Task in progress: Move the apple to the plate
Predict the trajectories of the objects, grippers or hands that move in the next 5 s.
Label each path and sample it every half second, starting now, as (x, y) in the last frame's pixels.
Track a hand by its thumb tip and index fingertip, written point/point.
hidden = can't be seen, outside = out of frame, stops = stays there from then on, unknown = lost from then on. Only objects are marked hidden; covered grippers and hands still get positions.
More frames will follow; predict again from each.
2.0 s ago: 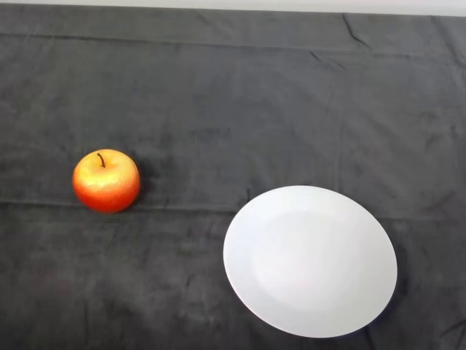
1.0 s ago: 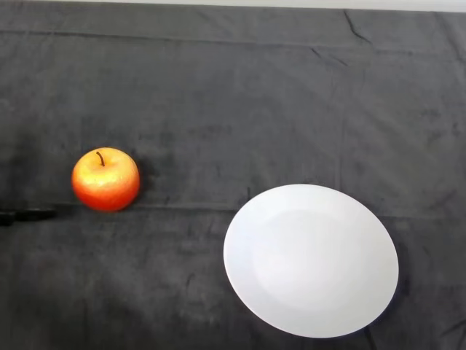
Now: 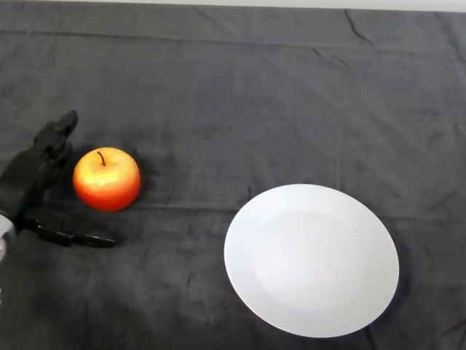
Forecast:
red and yellow apple: (106, 180) (106, 180) (111, 184) (112, 176) (148, 147) (226, 129) (285, 158) (304, 199) (299, 219) (310, 224) (306, 223)
black robot hand: (114, 244)/(75, 112) (133, 233)/(110, 103) (138, 215)/(146, 151) (138, 208)/(146, 143) (171, 184)/(183, 116) (245, 172)/(270, 100) (301, 206)/(337, 133) (318, 247)/(358, 178) (312, 266)/(350, 201) (308, 276)/(351, 166) (253, 257)/(294, 116)

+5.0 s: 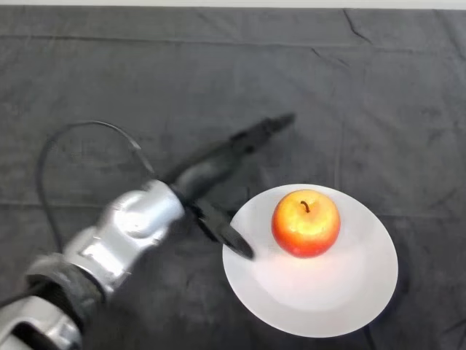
black robot hand: (253, 257)/(294, 116) (195, 217)/(208, 50) (140, 197)/(120, 31) (108, 191)/(68, 26) (63, 189)/(1, 31) outside outside outside outside outside outside

